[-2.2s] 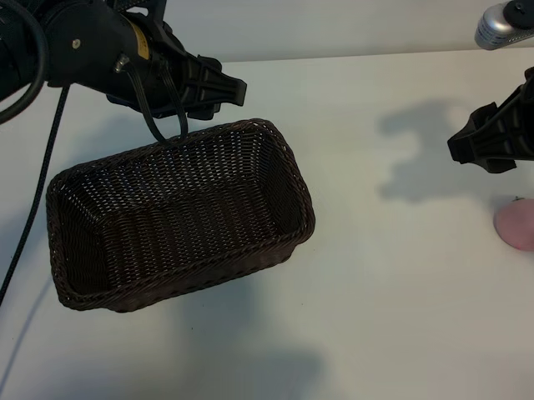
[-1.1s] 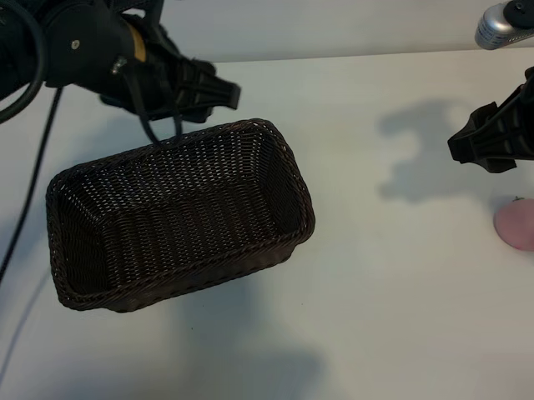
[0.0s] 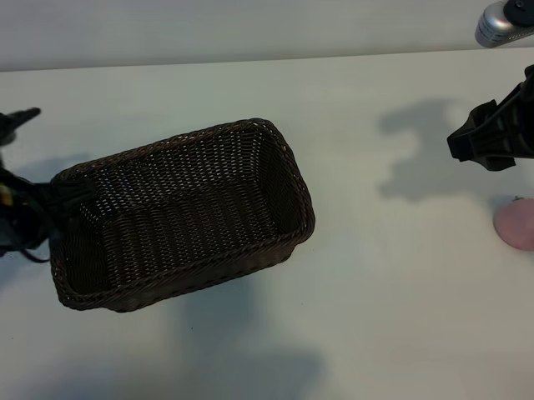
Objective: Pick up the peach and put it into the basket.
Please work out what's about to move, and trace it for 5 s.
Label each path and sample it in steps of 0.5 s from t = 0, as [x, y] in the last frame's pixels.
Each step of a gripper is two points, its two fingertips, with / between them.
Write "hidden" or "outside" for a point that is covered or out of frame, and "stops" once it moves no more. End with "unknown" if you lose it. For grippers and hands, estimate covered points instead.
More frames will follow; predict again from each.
dark brown wicker basket: [180, 215] [184, 213] [188, 211] [196, 198] [215, 168] [238, 145] [266, 141] [294, 159] stops
left gripper: [82, 227]/[40, 247] [87, 239]/[62, 250] [89, 243]/[76, 249] [93, 227]/[84, 231] [106, 197]/[97, 200] [130, 168]/[121, 170] [165, 150]/[155, 152] [196, 166]/[182, 168] [200, 160]/[171, 167] [171, 139]/[132, 148] [108, 124]/[83, 129]

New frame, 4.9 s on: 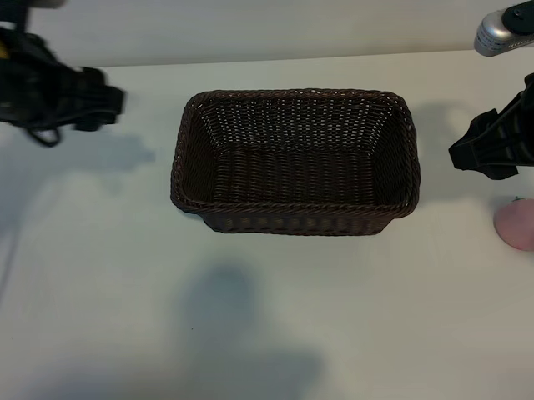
pink peach: [519, 224] [519, 224] [519, 224] [519, 224] [519, 224] [519, 224] [520, 224] [523, 222] [528, 192] [515, 119] [387, 141]
right gripper: [495, 179]/[504, 178] [495, 179]/[504, 178] [495, 179]/[504, 178] [495, 179]/[504, 178] [494, 176]/[504, 176] [498, 181]/[515, 179] [505, 205]/[532, 202] [510, 217]/[532, 214] [528, 192]/[532, 189] [516, 118]/[518, 114] [390, 135]/[401, 131]

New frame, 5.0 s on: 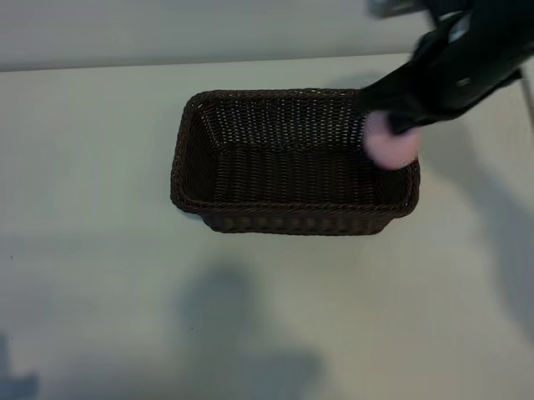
pink peach: [391, 139] [337, 162] [336, 180] [334, 180] [328, 185] [322, 189] stops
right gripper: [395, 133]/[406, 129] [336, 157]/[346, 154] [332, 178]/[347, 172] [346, 165]/[381, 155] [417, 118]/[458, 109] [486, 72]/[532, 66] outside outside outside outside outside

